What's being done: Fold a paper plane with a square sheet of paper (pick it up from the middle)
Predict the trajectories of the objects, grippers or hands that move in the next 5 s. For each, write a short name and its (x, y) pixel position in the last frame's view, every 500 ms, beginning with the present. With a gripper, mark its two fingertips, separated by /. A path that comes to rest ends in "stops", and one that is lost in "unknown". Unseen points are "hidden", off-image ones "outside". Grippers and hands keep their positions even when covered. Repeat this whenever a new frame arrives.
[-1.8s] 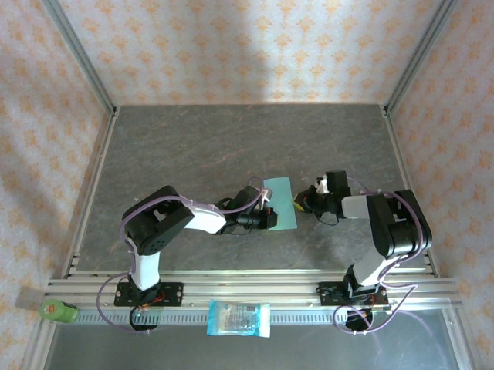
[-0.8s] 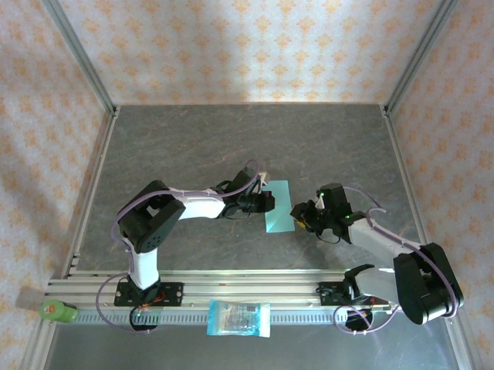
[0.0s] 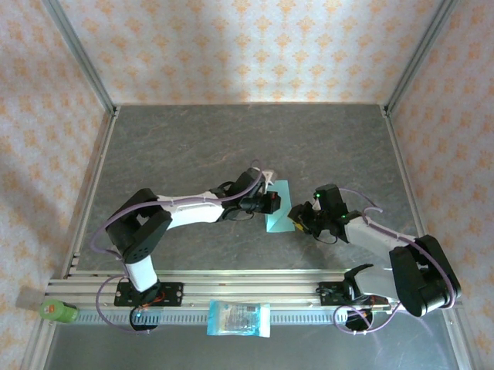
teal folded paper: (279, 206) (278, 207) (277, 205) (276, 204) (277, 205) (278, 205) (284, 192) (291, 183) (287, 188) (270, 200) (266, 200)
robot's left gripper: (279, 202)/(280, 202) (272, 213)/(272, 213) (272, 213)/(272, 213) (273, 213)/(273, 213) (273, 214)/(274, 214) (273, 216)/(273, 216) (253, 198)/(256, 198) (222, 188)/(234, 186) (187, 190)/(208, 181) (183, 198)/(203, 189) (214, 205)/(230, 199)
robot's right gripper: (289, 217)/(294, 222) (288, 219)/(293, 224) (283, 219)/(289, 224) (278, 206)/(284, 211) (283, 202)/(286, 205) (285, 204)/(285, 204) (288, 187)/(288, 187) (291, 178)/(291, 178) (289, 186)/(289, 186) (245, 203)/(257, 201) (273, 189)/(275, 190)

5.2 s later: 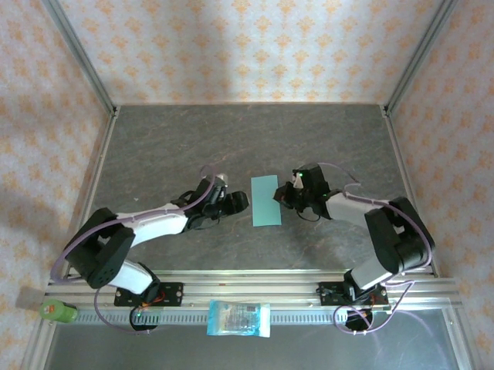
teal folded paper: (266, 200) (269, 202) (269, 202) (269, 202) (269, 202) (269, 202) (263, 199) (259, 197) stops
robot's left gripper: (231, 205)/(246, 200) (248, 207)/(256, 205) (256, 208)/(262, 207) (251, 205)/(260, 203) (254, 208)/(261, 206) (257, 209)/(261, 208) (256, 206)/(256, 206) (250, 204)/(251, 204) stops
robot's right gripper: (274, 197)/(274, 197) (277, 206)/(277, 206) (277, 206)/(277, 206) (277, 206)/(277, 206) (277, 206)/(277, 206) (277, 206)/(277, 206) (277, 199)/(281, 202) (260, 216)/(268, 213) (254, 222)/(263, 214) (249, 223)/(259, 214) (253, 220)/(259, 214)

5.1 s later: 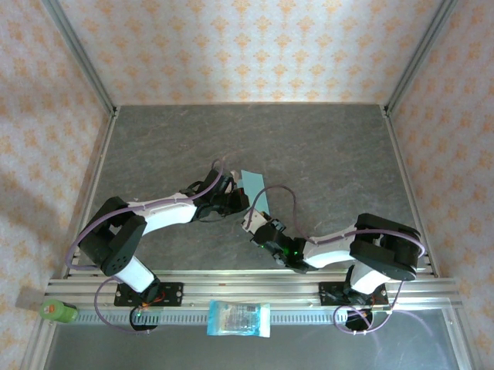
teal folded paper: (255, 197) (255, 197) (254, 199) (248, 208) (246, 214) stops
robot's left gripper: (248, 204)/(248, 203) (248, 204)/(248, 203) (244, 204)/(251, 201) (228, 195)/(234, 192) (241, 194)/(242, 194) (245, 202)/(245, 202) stops
robot's right gripper: (254, 220)/(258, 215) (253, 218)/(256, 214) (252, 218)/(252, 218) (240, 225)/(240, 225) (244, 232)/(244, 232) (243, 231)/(243, 231) (248, 225)/(248, 225) (250, 222)/(250, 222) stops

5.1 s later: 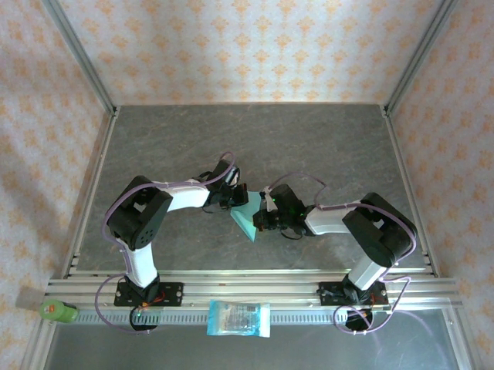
robot's left gripper: (246, 200)/(246, 200) (246, 200)/(246, 200) (242, 192)/(246, 191) (237, 209)/(238, 209) (244, 213)/(244, 213) (246, 216)/(247, 216) (244, 219)/(244, 218) (242, 214)/(243, 214) (239, 217)/(239, 217) stops
robot's right gripper: (253, 221)/(253, 221) (253, 221)/(253, 221) (253, 221)/(253, 221) (252, 219)/(252, 219) (252, 219)/(252, 219) (252, 219)/(252, 219) (252, 219)/(252, 219) (252, 219)/(252, 219) (249, 218)/(254, 217) (248, 217)/(248, 217) (239, 221)/(239, 221)

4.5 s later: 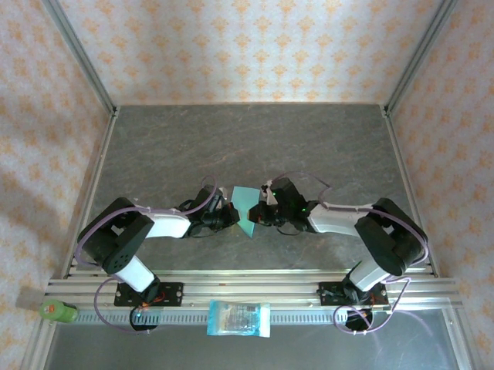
robot's right gripper: (248, 217)/(248, 217) (239, 221)/(239, 221) (247, 232)/(247, 232) (241, 226)/(241, 226) (249, 235)/(249, 235) (238, 227)/(239, 227) (248, 239)/(249, 239) (246, 228)/(246, 228) stops

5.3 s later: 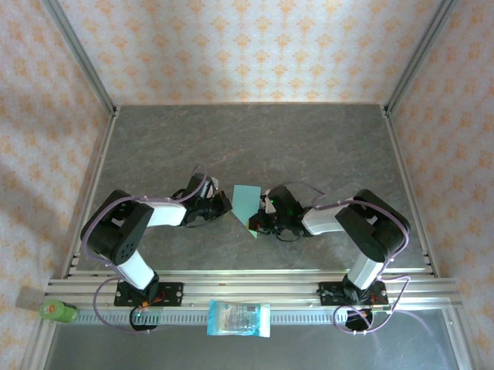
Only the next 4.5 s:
robot's left gripper: (230, 207)/(231, 207) (231, 200)/(231, 199) (241, 211)/(241, 211) (240, 210)/(240, 210) (241, 210)/(241, 210) (240, 210)/(241, 209) (240, 210)/(240, 210) (240, 209)/(240, 209) (239, 209)/(239, 209) (235, 211)/(236, 211)
robot's right gripper: (249, 228)/(249, 228) (250, 229)/(250, 229) (252, 230)/(252, 230) (241, 219)/(241, 219) (249, 225)/(249, 225) (244, 222)/(244, 222) (261, 235)/(261, 235) (255, 229)/(255, 229) (264, 237)/(264, 237) (267, 215)/(269, 215)

